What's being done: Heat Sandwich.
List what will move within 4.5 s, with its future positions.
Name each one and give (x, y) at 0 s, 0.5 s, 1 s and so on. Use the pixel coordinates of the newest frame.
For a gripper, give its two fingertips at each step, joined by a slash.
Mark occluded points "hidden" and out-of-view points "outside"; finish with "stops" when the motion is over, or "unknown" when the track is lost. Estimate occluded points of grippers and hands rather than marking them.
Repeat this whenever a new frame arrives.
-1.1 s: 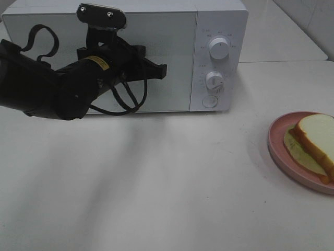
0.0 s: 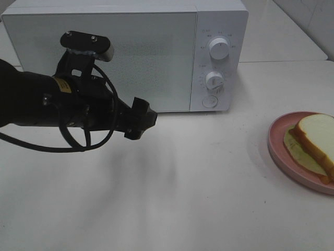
black robot gripper: (153, 123)/(156, 115) (128, 164)/(133, 153) (69, 164)/(78, 154) outside outside outside outside outside outside outside

